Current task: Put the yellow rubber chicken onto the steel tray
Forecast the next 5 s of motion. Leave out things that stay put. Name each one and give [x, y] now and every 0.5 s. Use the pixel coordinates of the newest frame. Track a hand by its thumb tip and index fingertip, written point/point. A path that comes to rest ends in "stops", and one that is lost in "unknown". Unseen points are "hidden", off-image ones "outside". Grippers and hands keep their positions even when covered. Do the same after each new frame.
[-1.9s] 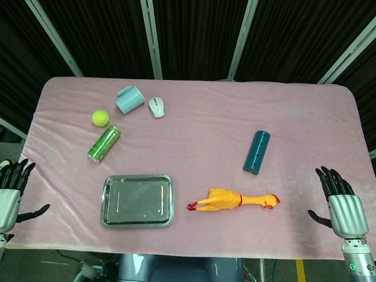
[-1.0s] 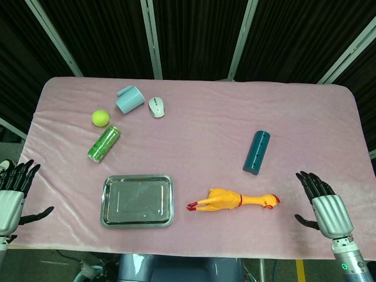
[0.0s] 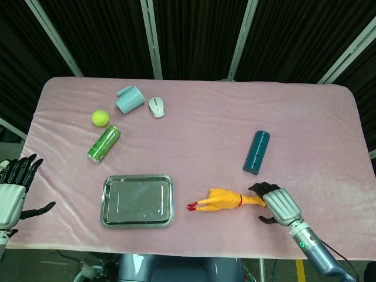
yellow rubber chicken: [231, 200] [231, 200] [231, 200] [229, 199] [227, 199] [224, 199] [210, 197] [203, 190] [199, 186] stops
left hand: [55, 203]/[43, 159] [55, 203]/[42, 160] [55, 203]/[43, 161] [55, 203]/[44, 161] [59, 203]/[50, 160] [78, 199]/[72, 155] [125, 204]/[129, 157] [148, 197]/[154, 159] [167, 191]/[174, 157] [179, 196]/[187, 163] [183, 192]/[189, 164]
right hand: [259, 217]/[249, 189] [252, 211]/[244, 189] [248, 206]/[243, 192] [246, 204]/[244, 195] [246, 205]/[244, 197] [244, 207]/[243, 197] [231, 203]/[230, 194] [225, 196]/[224, 187] [222, 193]/[220, 184] [220, 193]/[219, 184] [219, 194]/[217, 186]

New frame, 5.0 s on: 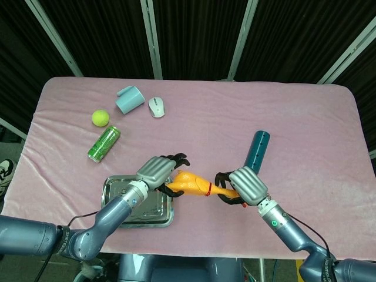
yellow rubber chicken: [197, 187] [197, 186] [199, 185] [201, 185] [202, 184] [203, 181] [204, 182] [207, 182] [191, 196] [170, 207] [151, 209]
left hand: [183, 192]/[189, 164] [189, 191]/[192, 170] [192, 190]/[194, 165] [195, 196]/[198, 155] [195, 190]/[197, 159] [196, 183]/[196, 166] [194, 185]/[199, 156] [192, 190]/[191, 148] [151, 183]/[147, 137] [122, 181]/[115, 133] [110, 178]/[101, 132]
right hand: [219, 194]/[217, 186] [218, 195]/[217, 186] [221, 194]/[219, 185] [223, 193]/[222, 184] [223, 192]/[222, 184] [223, 192]/[222, 183] [224, 191]/[224, 182] [228, 190]/[227, 182] [214, 202]/[212, 193] [194, 210]/[190, 202] [174, 211]/[171, 203]

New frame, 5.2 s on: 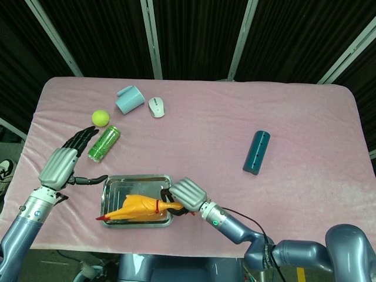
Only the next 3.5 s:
yellow rubber chicken: [145, 208] [136, 208] [131, 208] [135, 205] stops
left hand: [107, 176]/[99, 130] [107, 172]/[97, 127] [107, 170]/[97, 126] [104, 167]/[93, 124] [102, 167]/[90, 124] [90, 170]/[78, 126] [73, 182]/[57, 138] [63, 192]/[46, 149]
right hand: [167, 209]/[164, 202] [158, 209]/[154, 201] [153, 209]/[147, 197] [155, 208]/[139, 180] [161, 201]/[142, 172] [192, 168]/[185, 155] [253, 164]/[248, 139] [288, 171]/[288, 141]

